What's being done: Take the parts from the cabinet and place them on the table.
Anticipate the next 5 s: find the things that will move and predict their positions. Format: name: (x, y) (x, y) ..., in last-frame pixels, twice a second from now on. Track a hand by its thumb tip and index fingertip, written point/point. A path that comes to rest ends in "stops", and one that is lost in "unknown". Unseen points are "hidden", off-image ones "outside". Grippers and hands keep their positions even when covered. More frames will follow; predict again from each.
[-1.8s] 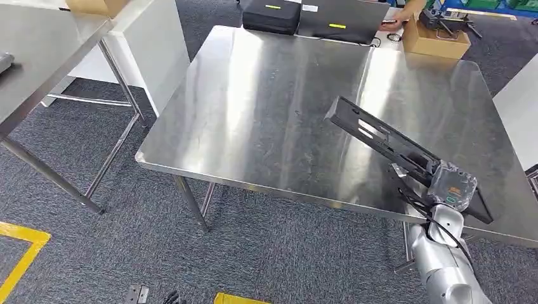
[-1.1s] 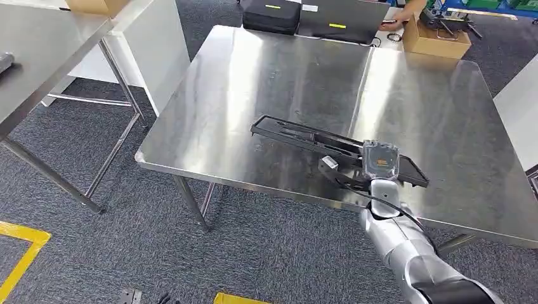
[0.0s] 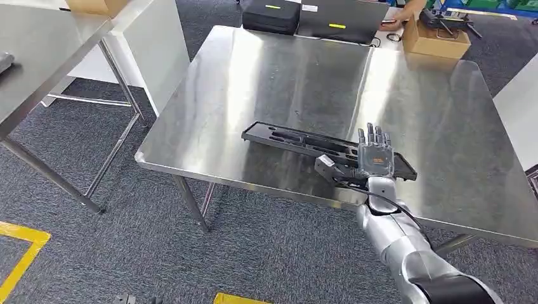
black license plate holder: (329, 152) (329, 149) (324, 158) (319, 167) (318, 169) (318, 169) (319, 169) (316, 171) (316, 166) (326, 154) (325, 138)
right robot hand: (346, 162)/(361, 129) (344, 149)/(360, 102) (350, 149)/(369, 98) (355, 149)/(378, 95) (376, 166)/(422, 106) (393, 197)/(454, 128) (385, 256)/(409, 168) (370, 264)/(381, 175) (349, 255)/(346, 178) (330, 245)/(328, 187) (311, 237)/(311, 202)

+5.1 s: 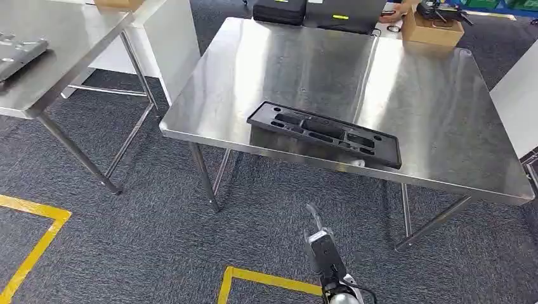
black license plate holder: (324, 134) (322, 115) (319, 102) (314, 85) (309, 69) (307, 52) (305, 35) (303, 21) (304, 19) (307, 17) (323, 16)
right robot hand: (307, 235)/(308, 205) (346, 294)/(350, 272) (327, 301)/(328, 281) outside outside outside outside outside outside outside outside
human hand: (390, 11)/(380, 18) (386, 1)/(377, 5) (382, 0)/(373, 3) outside outside outside outside outside outside outside outside

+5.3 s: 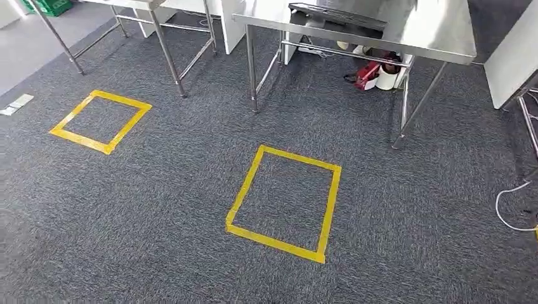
black license plate holder: (338, 17) (399, 28) (452, 45) (483, 55) hidden hidden hidden hidden hidden hidden hidden

